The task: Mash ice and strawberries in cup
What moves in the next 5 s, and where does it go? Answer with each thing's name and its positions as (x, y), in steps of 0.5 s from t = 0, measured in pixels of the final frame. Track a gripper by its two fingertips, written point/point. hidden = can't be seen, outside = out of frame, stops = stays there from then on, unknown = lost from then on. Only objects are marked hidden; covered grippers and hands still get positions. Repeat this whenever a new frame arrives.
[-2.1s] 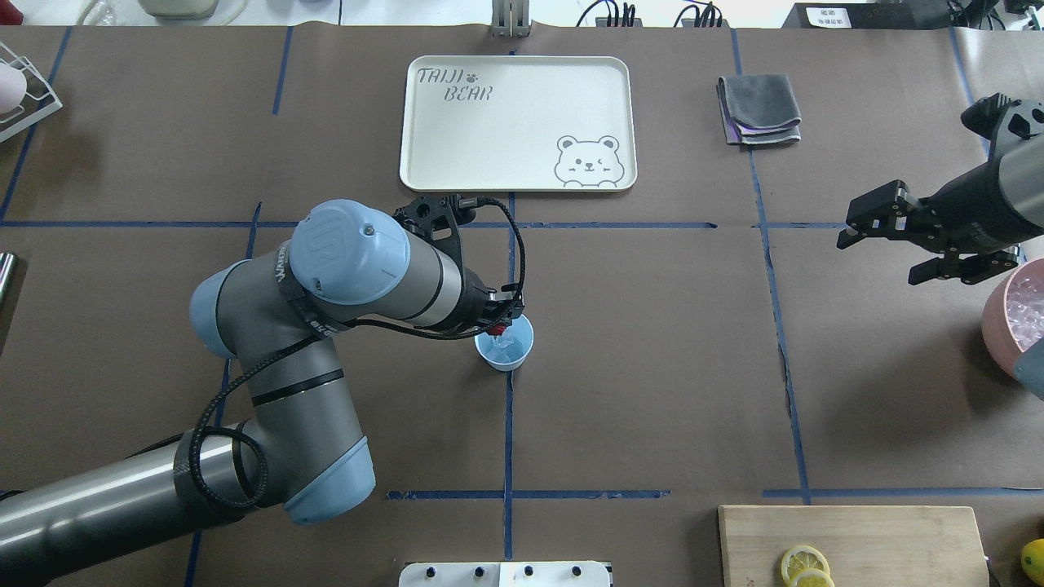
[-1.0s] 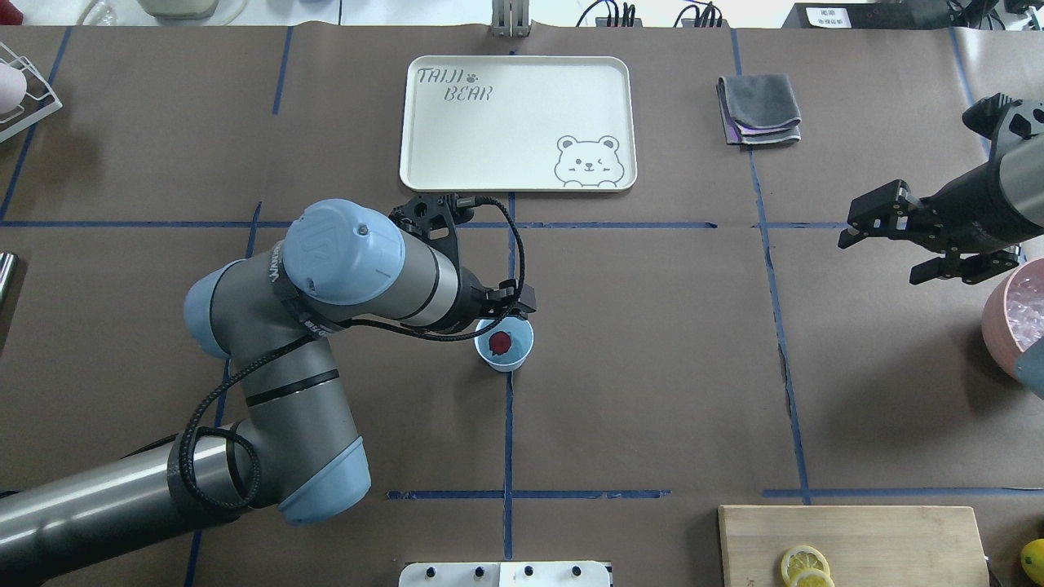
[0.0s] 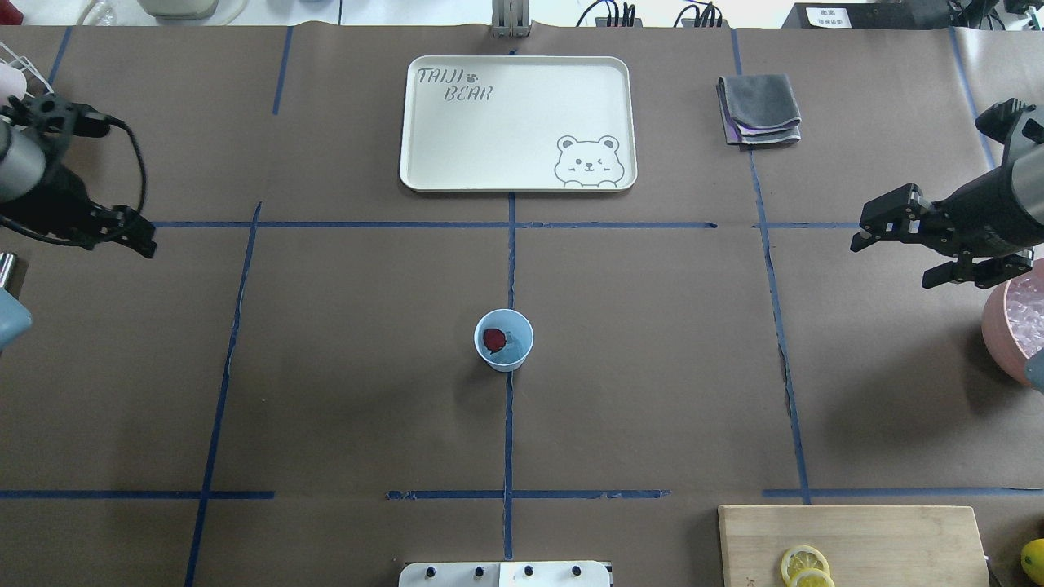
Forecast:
steel muddler with black tip: (2, 290) (2, 290) (2, 290) (2, 290) (2, 290) (2, 290) (2, 290) (2, 290) (30, 290) (182, 258) (372, 249)
robot's left gripper: (94, 240)/(151, 249) outside/(20, 254) outside outside outside/(6, 279) outside/(15, 286) outside/(12, 292) outside/(9, 291) (31, 264)/(47, 264) (180, 225)/(195, 227) (404, 228)/(418, 236)

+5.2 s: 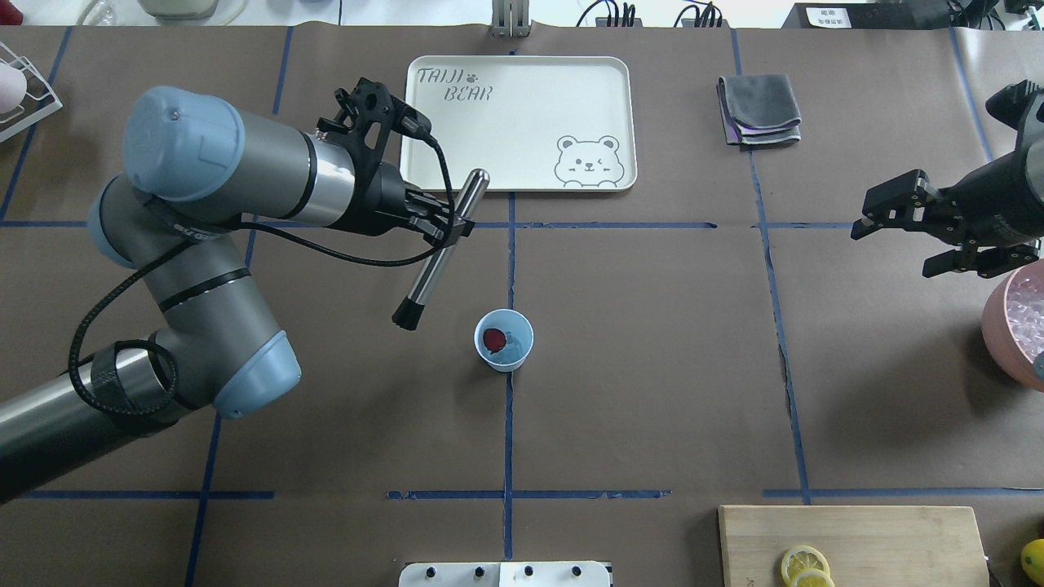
steel muddler with black tip: (440, 249) (496, 254) (534, 257) (535, 257) (528, 272) (522, 286) (517, 297) (529, 287) (440, 261) (350, 234) (241, 212)
robot's left gripper: (455, 216)/(469, 227) (533, 221)/(548, 235) (547, 219)/(564, 234) (541, 226)/(556, 243) (533, 248)/(548, 264) (530, 258)/(544, 274) (526, 268)/(539, 284) (543, 251)/(558, 268) (526, 205)/(544, 223) (447, 190)/(464, 207) (256, 164)/(275, 178)

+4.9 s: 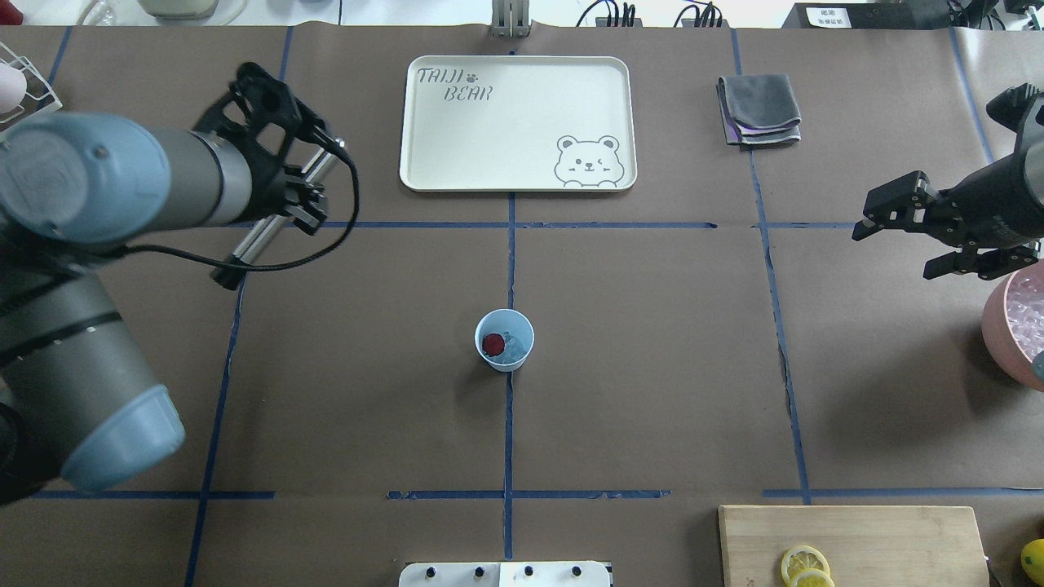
steel muddler with black tip: (279, 214) (114, 214) (34, 254) (23, 271) (7, 273) stops
robot's left gripper: (301, 174)/(319, 189) (133, 169)/(154, 179) (43, 219)/(64, 224) (28, 240)/(47, 241) (0, 247)/(19, 248) outside/(13, 252) outside/(20, 254) outside/(12, 235) outside outside outside
robot's right gripper: (857, 235)/(922, 270) (858, 235)/(924, 271) (858, 235)/(924, 270) (857, 235)/(923, 270) (858, 235)/(923, 270) (857, 235)/(923, 270) (857, 234)/(922, 269) (867, 231)/(933, 267) (988, 214)/outside outside outside

